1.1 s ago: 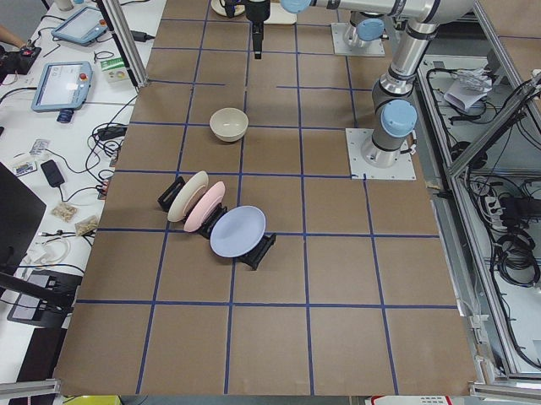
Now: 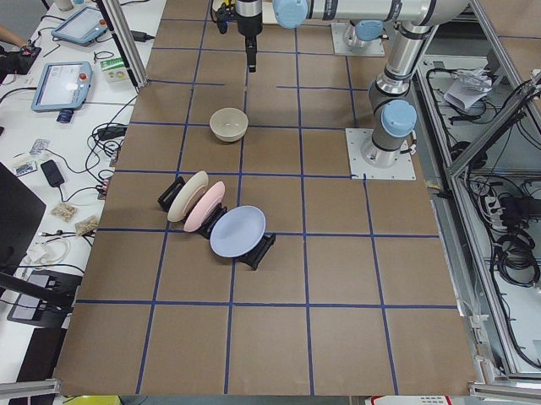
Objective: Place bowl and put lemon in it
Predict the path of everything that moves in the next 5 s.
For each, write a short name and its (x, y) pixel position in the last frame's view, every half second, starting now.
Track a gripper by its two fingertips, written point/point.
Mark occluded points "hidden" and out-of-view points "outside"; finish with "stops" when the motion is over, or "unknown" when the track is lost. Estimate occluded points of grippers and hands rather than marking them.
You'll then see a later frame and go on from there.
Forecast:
cream bowl: (228, 125) (228, 125) (228, 125) (228, 125) (229, 126) (230, 123) (230, 110) (232, 98) (238, 87) (244, 77) (244, 76)
yellow lemon: hidden (232, 3) (232, 3) (232, 3) (232, 3) (232, 3) hidden hidden hidden (231, 6) (233, 24)
left gripper: (222, 34)/(223, 29) outside outside outside outside (232, 4)/(232, 1) outside outside outside (229, 12)/(229, 6) (231, 30)/(231, 23)
right gripper: (252, 73)/(252, 66) (232, 119)/(232, 112) (230, 139)/(230, 130) (231, 152)/(231, 142) (230, 147)/(230, 141) (229, 140)/(229, 136) (229, 127)/(229, 123) (231, 114)/(231, 110) (238, 103)/(238, 99) (245, 93)/(245, 88) (250, 80)/(250, 74)

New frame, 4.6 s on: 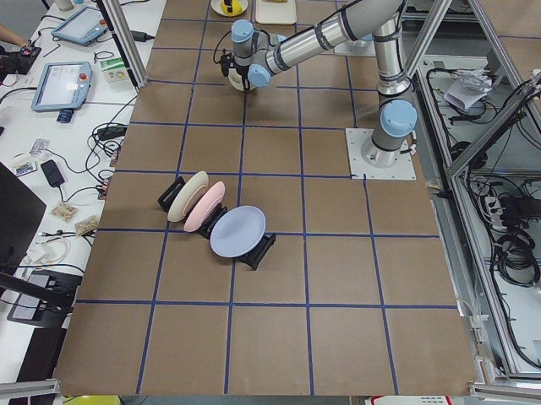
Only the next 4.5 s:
yellow lemon: (231, 6) (233, 27) (236, 48) (238, 62) (240, 69) (242, 76) stops
left gripper: (229, 12)/(229, 6) (231, 32)/(232, 26) (234, 53)/(234, 47) (236, 66)/(237, 59) (238, 71)/(238, 65) (239, 76)/(240, 71) (237, 56)/(237, 51) (234, 36)/(235, 32) (232, 21)/(232, 17) (232, 21)/(232, 17)
right gripper: (246, 91)/(246, 86) (250, 78)/(250, 73) (255, 65)/(255, 59) (257, 60)/(257, 54) (259, 62)/(259, 56) stops

